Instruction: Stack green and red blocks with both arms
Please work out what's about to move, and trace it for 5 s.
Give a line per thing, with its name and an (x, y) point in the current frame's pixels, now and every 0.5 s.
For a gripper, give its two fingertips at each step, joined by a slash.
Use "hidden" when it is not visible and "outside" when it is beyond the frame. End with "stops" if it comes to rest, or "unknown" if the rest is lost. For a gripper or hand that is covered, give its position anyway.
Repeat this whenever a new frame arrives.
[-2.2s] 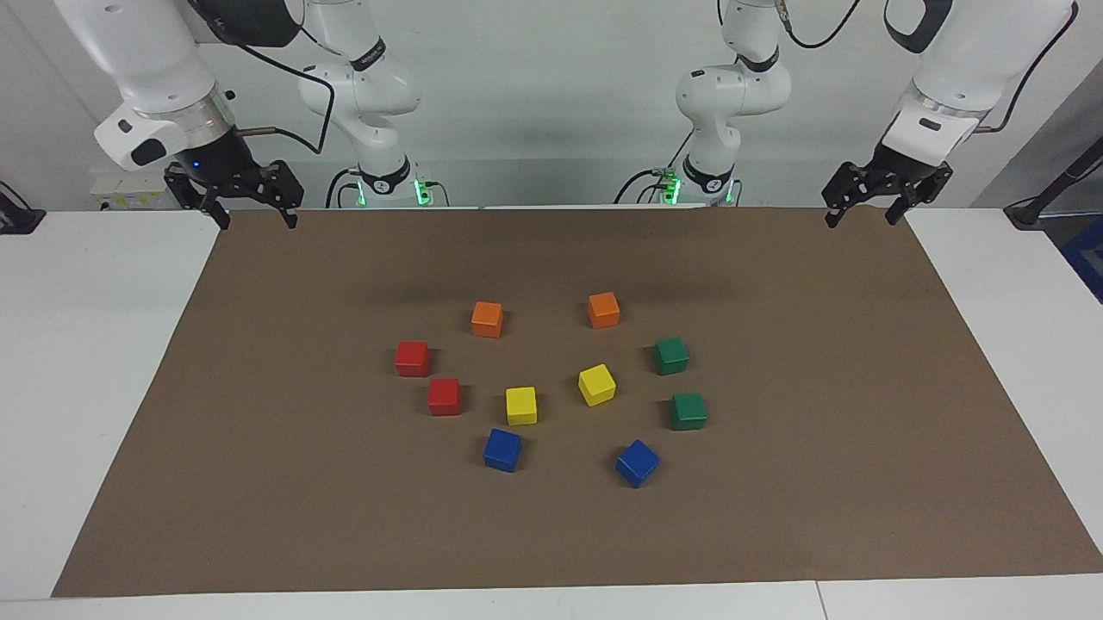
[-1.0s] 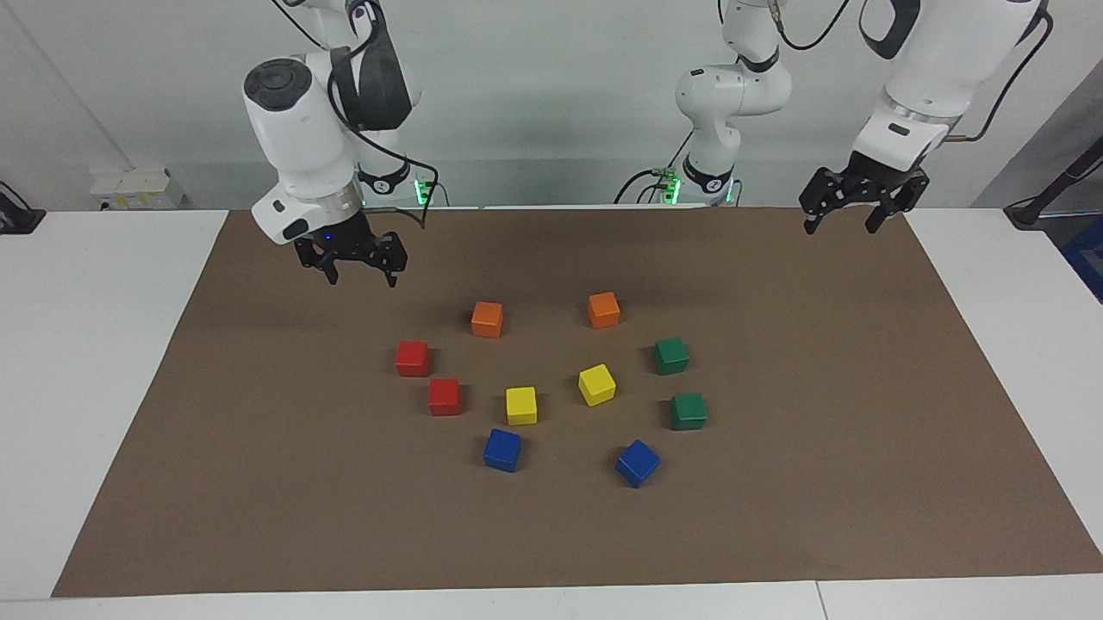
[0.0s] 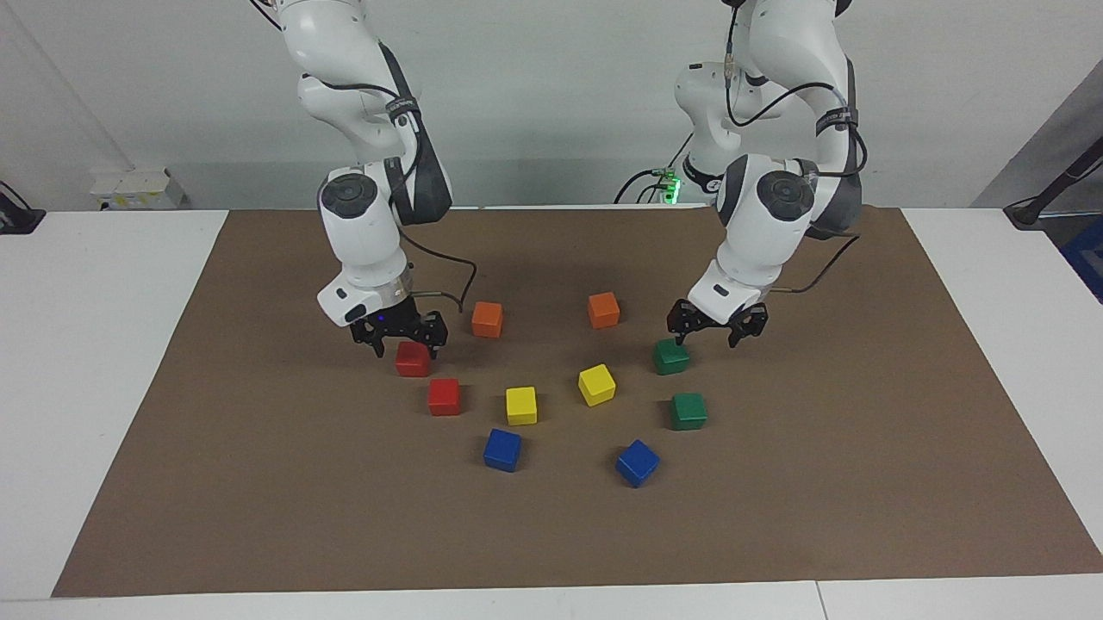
red block: (412, 358) (412, 358) (411, 358) (387, 364) (290, 375) (286, 380) (293, 384) (300, 384) stops
green block: (670, 355) (670, 355) (670, 355) (670, 355) (670, 355) (705, 353) (835, 347) (876, 346) (871, 354) stops
robot's left gripper: (682, 342)/(731, 344) (664, 356)/(709, 355) (648, 359)/(693, 357) (646, 356)/(688, 354) (653, 359)/(678, 358) (694, 363)/(720, 360) (847, 338)/(873, 337) (866, 344)/(891, 344) (857, 354)/(882, 355) (857, 354)/(887, 355) (868, 351)/(917, 354)
robot's right gripper: (383, 354)/(431, 356) (387, 368)/(435, 370) (393, 372)/(436, 374) (378, 374)/(406, 375) (275, 386)/(306, 386) (273, 393)/(302, 396) (281, 392)/(310, 395) (279, 390)/(319, 394) (278, 381)/(327, 389) (380, 377)/(431, 389) (416, 399)/(465, 410)

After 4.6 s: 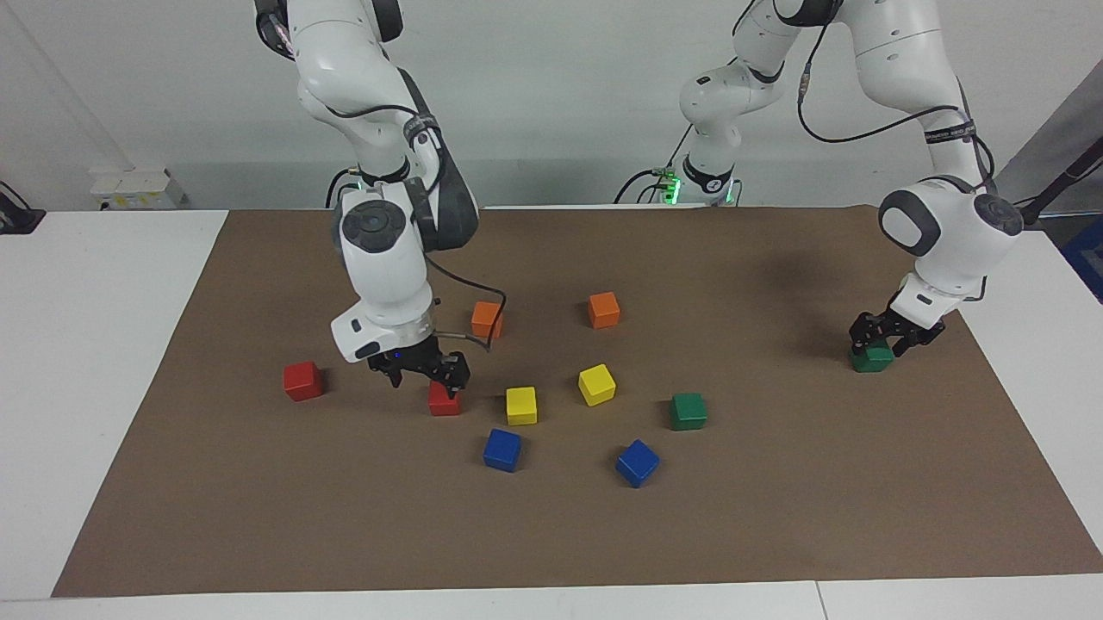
red block: (445, 396) (445, 396) (444, 397) (426, 396) (334, 384) (268, 370) (285, 367) stops
green block: (688, 410) (688, 410) (688, 410) (688, 410) (688, 410) (692, 410) (761, 394) (860, 366) (894, 351) stops
robot's left gripper: (859, 354)/(894, 355) (852, 360)/(902, 359) (723, 393)/(773, 391) (696, 418)/(746, 417) (673, 421)/(722, 422) (677, 425)/(708, 426) (732, 418)/(761, 416) (871, 367)/(904, 371) (889, 356)/(919, 361) (879, 354)/(909, 359) (873, 348)/(920, 356)
robot's right gripper: (397, 384)/(448, 395) (415, 401)/(464, 411) (423, 402)/(469, 411) (402, 403)/(430, 407) (263, 381)/(297, 381) (260, 383)/(291, 384) (275, 373)/(305, 372) (277, 376)/(307, 373) (278, 378)/(309, 374) (280, 376)/(310, 370) (268, 378)/(315, 369)

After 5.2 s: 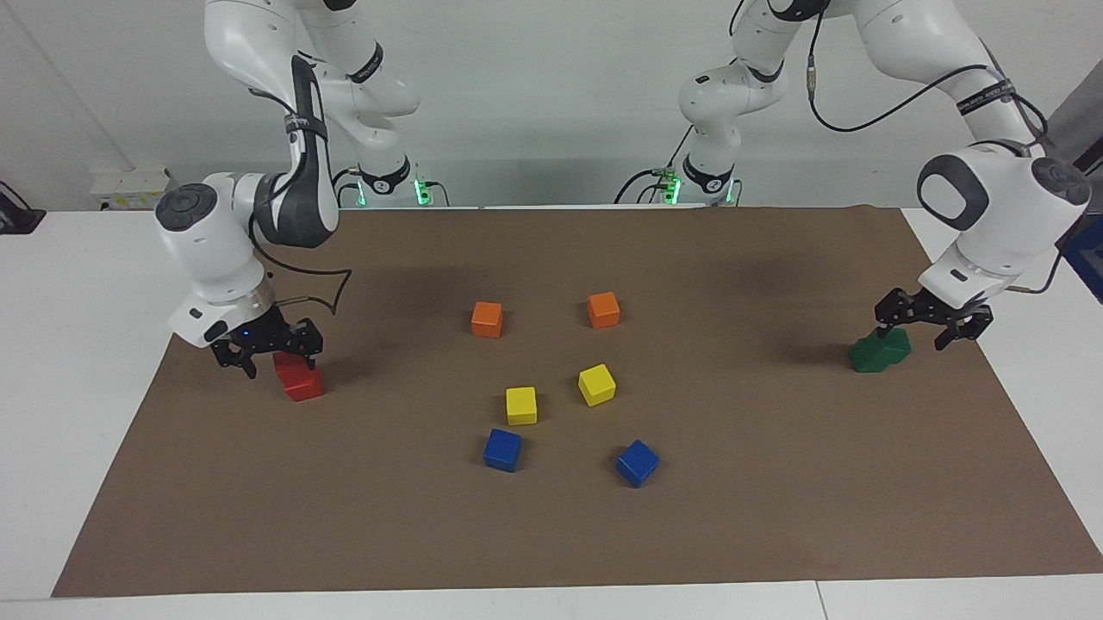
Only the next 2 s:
robot's left gripper: (888, 334)/(942, 344) (899, 285)/(954, 282) (874, 225)/(929, 222) (855, 212)/(910, 209) (850, 212)/(905, 210)
robot's right gripper: (254, 373)/(309, 366) (255, 278)/(315, 278) (231, 237)/(294, 238) stops

